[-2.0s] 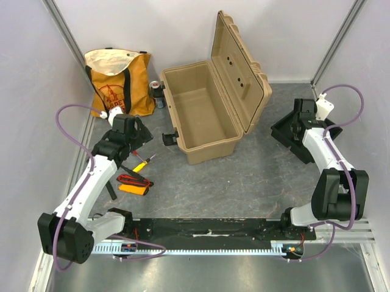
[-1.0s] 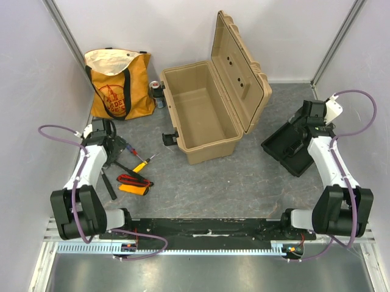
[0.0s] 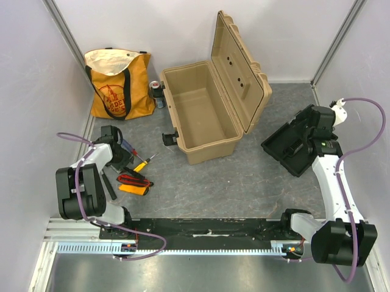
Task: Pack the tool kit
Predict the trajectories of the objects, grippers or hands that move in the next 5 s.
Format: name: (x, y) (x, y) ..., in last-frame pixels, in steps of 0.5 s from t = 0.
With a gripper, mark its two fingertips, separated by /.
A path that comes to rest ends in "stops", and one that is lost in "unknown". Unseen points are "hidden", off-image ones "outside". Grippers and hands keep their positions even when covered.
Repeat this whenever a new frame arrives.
black mallet: (127, 170) (145, 141) (166, 107) (188, 91) (196, 103) (203, 115) (208, 122) stops
robot's left gripper: (125, 171)/(131, 164) (128, 162)/(128, 162) (142, 115)/(142, 115) (199, 94)/(199, 94) (208, 111)/(208, 111) (206, 123)/(211, 121) (202, 107)/(210, 104) (152, 102)/(161, 99) (99, 150)/(114, 140) (96, 168)/(107, 161) (103, 178)/(110, 173)
robot's right gripper: (294, 119)/(305, 131) (294, 118)/(306, 131) (293, 114)/(305, 126) (293, 115)/(304, 127) (292, 121)/(304, 132) (293, 123)/(306, 134) (295, 122)/(308, 133) (294, 122)/(307, 133) (290, 122)/(303, 133) (287, 123)/(300, 134) (286, 126)/(298, 137)

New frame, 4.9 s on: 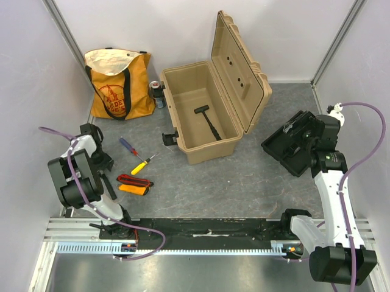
steel claw hammer with black grip: (102, 175) (105, 171) (108, 166) (115, 134) (152, 109) (190, 107) (193, 122) (191, 125) stops
robot's left gripper: (101, 177)/(109, 171) (107, 176)/(109, 174) (110, 171)/(110, 171) (105, 140)/(105, 140) (151, 105)/(151, 105) (193, 106)/(193, 106) (195, 124)/(195, 124) (189, 127)/(197, 123) (182, 95)/(194, 91) (153, 122)/(168, 121) (146, 116)/(162, 114)
robot's right gripper: (286, 125)/(299, 136) (286, 127)/(299, 138) (287, 127)/(300, 138) (288, 126)/(301, 138) (291, 128)/(304, 139) (294, 130)/(307, 142) (296, 131)/(309, 144) (298, 135)/(311, 147) (297, 140)/(310, 152) (294, 140)/(306, 150) (291, 144)/(299, 150)

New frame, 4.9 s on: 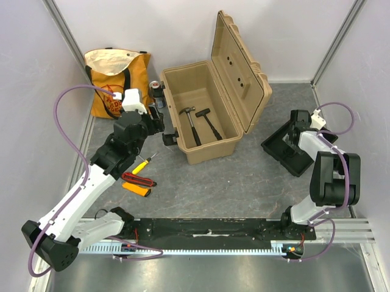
black tool tray: (299, 144) (298, 143) (312, 127) (333, 75) (302, 51) (247, 48) (193, 82) (197, 102) (201, 107) (202, 110) (201, 112)
robot's left gripper: (146, 116)/(162, 114) (146, 116)/(162, 114) (143, 118)/(159, 115) (144, 118)/(160, 115) (146, 118)/(162, 115) (140, 118)/(155, 114) (126, 120)/(142, 114) (126, 121)/(141, 115) (126, 123)/(141, 117) stops
robot's right gripper: (292, 143)/(300, 150) (293, 144)/(297, 148) (303, 133)/(308, 138) (325, 81)/(330, 86) (306, 51)/(311, 53) (244, 47)/(246, 47) (190, 92)/(196, 92) (197, 108)/(204, 107) (200, 112)/(206, 111) stops

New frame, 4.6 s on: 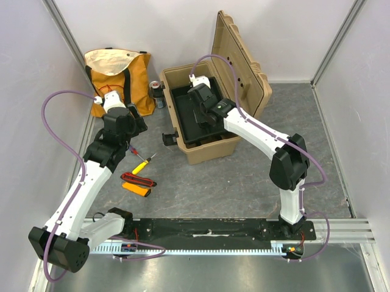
robot's right gripper: (201, 114)/(207, 113) (200, 115)/(206, 114) (201, 116)/(206, 115) (201, 116)/(207, 115) (202, 116)/(207, 115) (203, 116)/(208, 115) (203, 118)/(209, 117) (204, 118)/(209, 117) (204, 120)/(210, 118) (204, 120)/(210, 118) (204, 119)/(219, 116)

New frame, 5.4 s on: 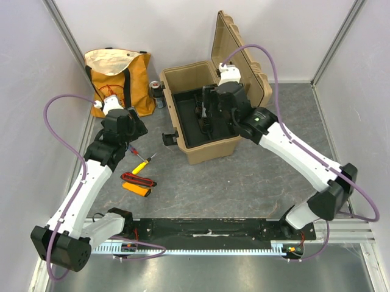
blue and red screwdriver: (132, 150) (132, 150) (133, 149) hidden (170, 103) (187, 111) (194, 119) stops
robot's left gripper: (126, 131)/(142, 124) (130, 163)/(140, 155) (136, 157)/(141, 153) (137, 150)/(137, 150) (164, 111)/(164, 111) (195, 121)/(195, 121) (195, 125)/(196, 124) (192, 122)/(198, 119) (147, 123)/(154, 118) (135, 160)/(145, 150) (139, 170)/(145, 157)
robot's right gripper: (205, 104)/(224, 102) (219, 110)/(237, 106) (224, 120)/(238, 113) (226, 120)/(240, 115) (228, 118)/(244, 113) (231, 118)/(247, 113) (234, 117)/(251, 113) stops

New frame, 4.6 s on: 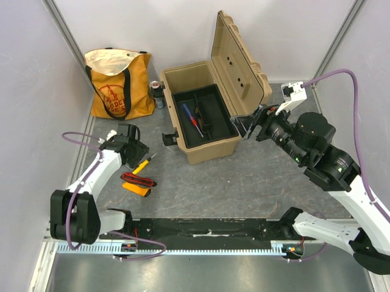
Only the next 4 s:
yellow screwdriver: (144, 164) (144, 163) (143, 160) (141, 148) (161, 121) (190, 119) (188, 125) stops
robot's left gripper: (138, 165)/(146, 153) (138, 172)/(143, 159) (139, 161)/(140, 159) (136, 150)/(137, 149) (158, 107)/(160, 106) (190, 113)/(191, 113) (184, 118)/(188, 116) (180, 115)/(186, 113) (141, 135)/(148, 131)

